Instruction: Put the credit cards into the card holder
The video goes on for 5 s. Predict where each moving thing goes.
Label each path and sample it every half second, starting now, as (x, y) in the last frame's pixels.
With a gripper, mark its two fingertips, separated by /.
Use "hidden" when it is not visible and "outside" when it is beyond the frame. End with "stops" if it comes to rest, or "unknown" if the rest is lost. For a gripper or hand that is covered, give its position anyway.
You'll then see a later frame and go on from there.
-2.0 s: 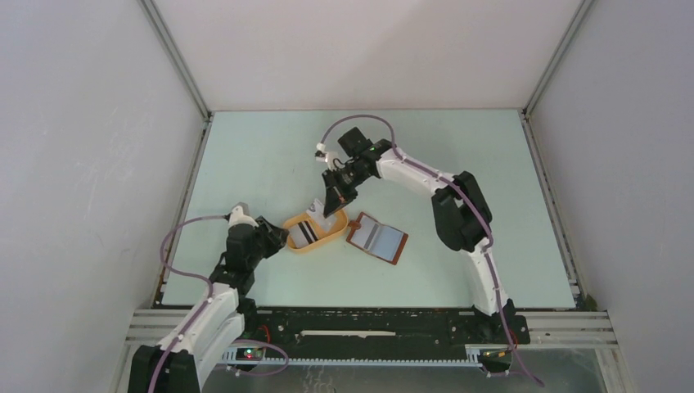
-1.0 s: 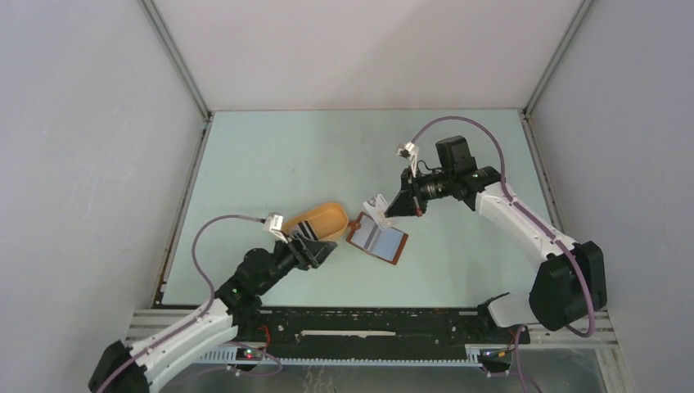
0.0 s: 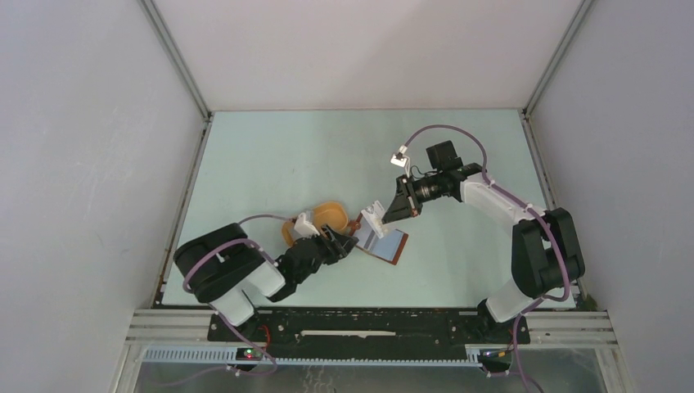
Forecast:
white credit card: (377, 218) (386, 215) (395, 220) (399, 229) (396, 232) stops
robot's left gripper: (347, 242)/(356, 238) (359, 234)/(359, 234) (368, 251)/(368, 251) (366, 243)/(369, 239) (367, 243)/(374, 236) (365, 243)/(371, 239) (368, 243)/(369, 242) (371, 244)/(371, 244) (375, 246)/(376, 245) stops
robot's right gripper: (383, 220)/(383, 220) (390, 215)/(390, 215) (401, 230)/(401, 230) (402, 230)/(402, 230) (399, 236)/(399, 236) stops

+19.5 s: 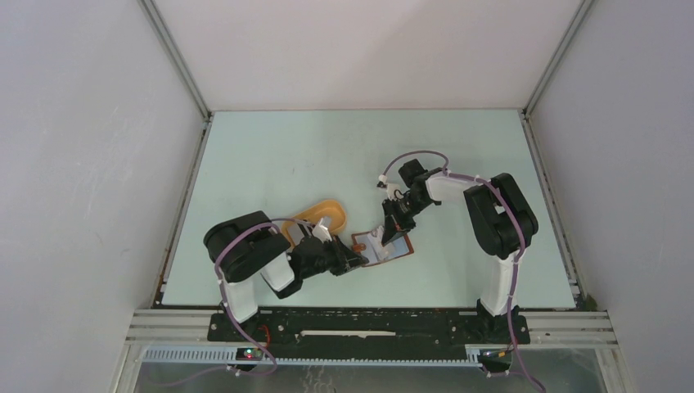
robot's right gripper: (383, 244)/(383, 244) (382, 245)/(382, 245) (381, 245)/(381, 245) (384, 242)/(384, 242) (383, 243)/(383, 243) (385, 242)/(385, 242) (381, 244)/(381, 244) (377, 248)/(379, 248) stops

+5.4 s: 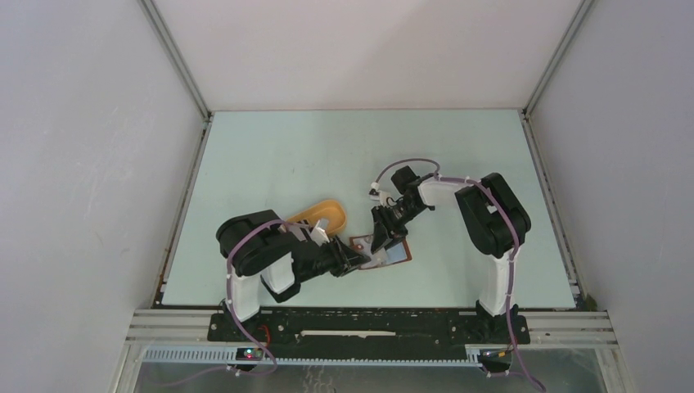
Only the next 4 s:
robot's left gripper: (367, 260)/(370, 257) (371, 257)/(371, 257) (371, 256)/(371, 256) (370, 257)/(372, 255) (371, 257)/(373, 255) (365, 259)/(370, 256) (354, 263)/(359, 260) (355, 264)/(355, 264) (359, 268)/(361, 267)
robot's right gripper: (372, 252)/(377, 252) (373, 251)/(378, 251) (377, 246)/(384, 247) (373, 252)/(379, 252) (370, 248)/(376, 248) (379, 241)/(381, 241) (383, 243)/(383, 243) (379, 244)/(379, 244) (379, 249)/(379, 249)

